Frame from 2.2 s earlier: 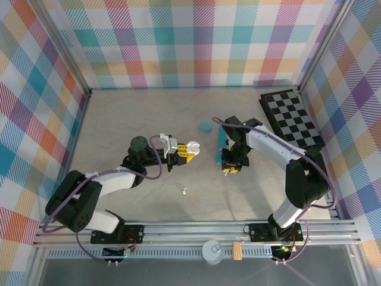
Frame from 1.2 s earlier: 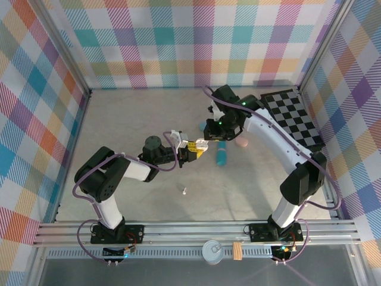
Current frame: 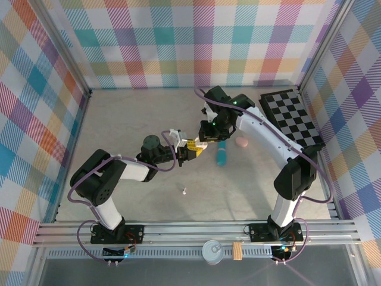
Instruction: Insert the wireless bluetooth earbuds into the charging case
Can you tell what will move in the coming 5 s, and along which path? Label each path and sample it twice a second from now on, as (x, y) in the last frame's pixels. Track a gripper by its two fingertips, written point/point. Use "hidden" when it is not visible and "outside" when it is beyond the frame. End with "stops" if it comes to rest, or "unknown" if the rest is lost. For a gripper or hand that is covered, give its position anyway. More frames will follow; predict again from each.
white round charging case: (201, 144) (201, 144) (187, 137) (174, 130) (166, 126) (162, 125) (159, 123) stops
white wireless earbud: (202, 143) (202, 144) (188, 138) (175, 132) (167, 128) (163, 126) (160, 125) stops
robot's left gripper: (201, 146)/(202, 148) (201, 147)/(202, 149) (183, 137)/(184, 139) (173, 130)/(175, 132) (165, 132)/(167, 134) (160, 128)/(162, 130) stops
robot's right gripper: (202, 141)/(206, 141) (197, 142)/(208, 142) (207, 145)/(221, 145) (189, 176)/(200, 178) (173, 180)/(181, 181) (176, 186)/(184, 187) (179, 196)/(187, 196) (179, 194)/(187, 194) (177, 194)/(185, 194) (177, 188)/(184, 189) (177, 188)/(185, 189)

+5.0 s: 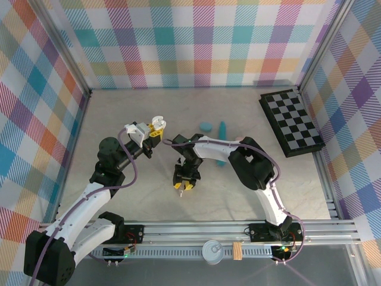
white round charging case: (159, 123) (158, 122) (157, 122) (157, 122) (157, 122) (159, 124) (160, 124) (161, 124) (167, 128) (179, 135) (190, 141)
white wireless earbud: (160, 124) (160, 124) (159, 123) (159, 123) (159, 124) (160, 125) (161, 125) (162, 126) (168, 130) (180, 137) (191, 144)
white wireless earbud: (181, 192) (181, 193) (180, 193) (180, 193) (185, 193) (201, 190) (203, 190) (204, 187) (205, 175) hidden hidden
robot's left gripper: (159, 127)/(161, 129) (158, 126)/(160, 128) (157, 126)/(160, 128) (157, 126)/(159, 128) (157, 126)/(159, 128) (160, 128)/(162, 130) (160, 128)/(162, 130) (160, 128)/(162, 130) (166, 132)/(168, 134) (179, 140)/(180, 142) (189, 146)/(190, 148)
robot's right gripper: (177, 188)/(184, 189) (178, 190)/(184, 191) (176, 194)/(182, 194) (176, 193)/(180, 193) (187, 192)/(191, 192) (198, 188)/(206, 190) (201, 188)/(206, 190) (202, 189)/(206, 190) (204, 170)/(207, 170) (205, 154)/(209, 154) (204, 147)/(208, 147)

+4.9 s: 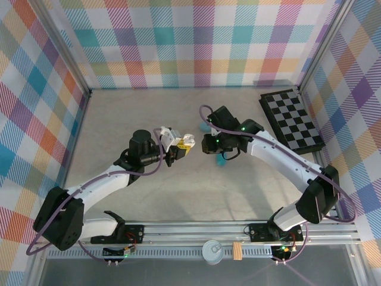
white round charging case: (189, 141) (195, 144) (197, 145) (197, 145) hidden hidden hidden (199, 145) (198, 147) (198, 154) (197, 157)
white wireless earbud: (189, 143) (196, 147) (198, 147) (198, 147) hidden hidden hidden (199, 147) hidden hidden hidden
robot's left gripper: (188, 145)/(189, 147) (195, 149)/(196, 151) (197, 149)/(198, 152) (197, 149)/(198, 151) (197, 149)/(198, 152) (197, 150)/(198, 152) (198, 146)/(199, 148) (198, 148)/(199, 150) (197, 148)/(198, 151) (197, 156)/(197, 158) (196, 161)/(196, 164)
robot's right gripper: (205, 148)/(208, 148) (201, 143)/(205, 142) (199, 143)/(202, 143) (198, 144)/(201, 144) (197, 145)/(201, 144) (194, 146)/(201, 144) (198, 141)/(210, 139) (197, 134)/(211, 134) (198, 139)/(211, 139) (205, 147)/(218, 138) (204, 169)/(205, 153)

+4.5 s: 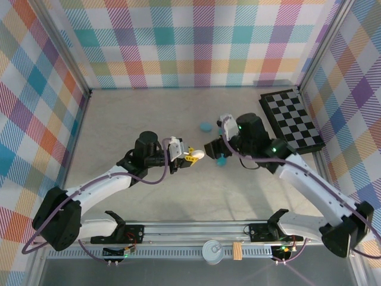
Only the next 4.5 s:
robot's left gripper: (197, 156)/(197, 158) (196, 161)/(196, 164) (195, 161)/(195, 164) (190, 145)/(195, 169) (175, 145)/(187, 166) (171, 148)/(183, 167) (148, 142)/(167, 155) (125, 143)/(146, 147) (125, 143)/(144, 143) (125, 140)/(144, 140)
robot's right gripper: (205, 146)/(218, 138) (204, 169)/(205, 153) (198, 163)/(198, 157) (200, 159)/(201, 154) (195, 155)/(198, 153) (188, 153)/(192, 152) (197, 142)/(212, 135) (243, 134)/(264, 132) (250, 139)/(270, 139) (251, 138)/(270, 138)

